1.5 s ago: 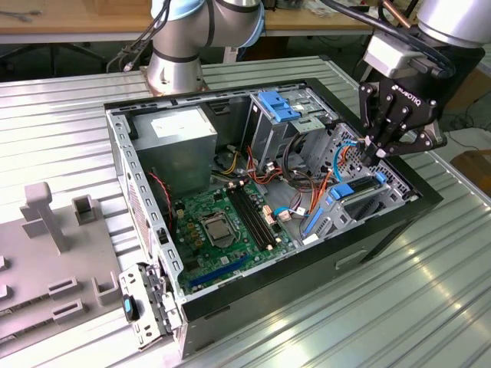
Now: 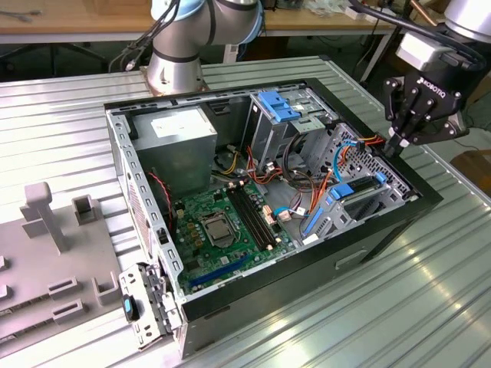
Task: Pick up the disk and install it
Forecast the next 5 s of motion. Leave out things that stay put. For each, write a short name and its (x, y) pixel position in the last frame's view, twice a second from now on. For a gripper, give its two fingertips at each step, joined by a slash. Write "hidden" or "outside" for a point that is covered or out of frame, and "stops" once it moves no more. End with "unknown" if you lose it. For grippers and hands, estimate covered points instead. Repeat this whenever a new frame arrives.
gripper: (395, 151)/(395, 151) (395, 145)/(396, 145) (393, 137)/(393, 137) (392, 130)/(392, 130) (388, 124)/(389, 124) (388, 123)/(388, 123) stops

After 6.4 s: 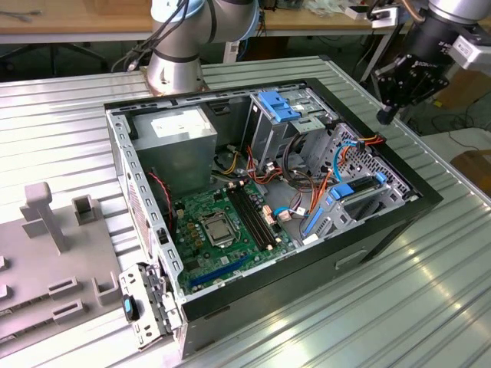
gripper: (384, 118)/(385, 118) (384, 118)/(384, 118) (384, 119)/(385, 119) (386, 120)/(386, 120) (382, 122)/(391, 120) (382, 125)/(394, 122) (382, 130)/(393, 126) (381, 133)/(392, 130) (379, 135)/(391, 132) stops

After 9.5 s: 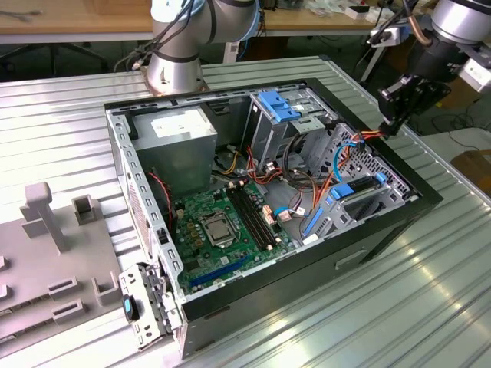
black SATA power connector: (385, 135) (383, 136) (381, 137) (378, 137) stops
gripper: (387, 130)/(390, 129) (388, 130)/(391, 130) (384, 132)/(388, 131) (380, 133)/(384, 133) stops

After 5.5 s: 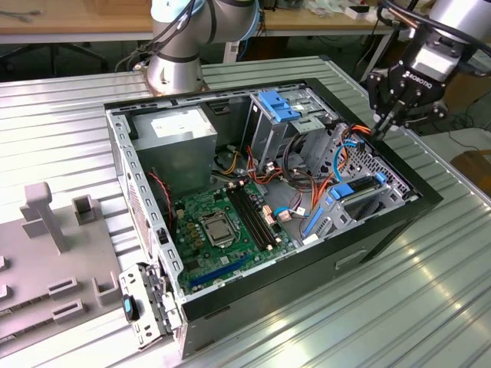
black SATA power connector: (374, 138) (372, 139) (369, 140) (367, 140) (369, 143) (370, 147) (370, 153) (373, 160) (373, 165) (371, 167) (370, 170)
gripper: (377, 133)/(381, 135) (378, 133)/(381, 135) (377, 133)/(380, 135) (370, 135)/(374, 138) (373, 139)/(377, 141) (375, 142)/(378, 144) (372, 148)/(375, 151) (378, 158)/(381, 161) (376, 161)/(379, 164) stops

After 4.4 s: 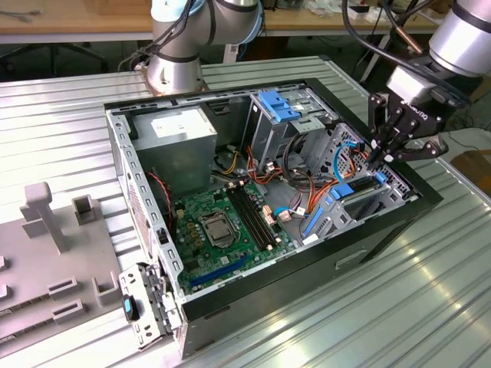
black SATA power connector: (371, 167) (370, 169) (369, 172) (368, 174) (369, 176) stops
gripper: (375, 161)/(379, 164) (374, 162)/(377, 165) (374, 164)/(377, 167) (372, 167)/(375, 170) (373, 170)/(376, 173) stops

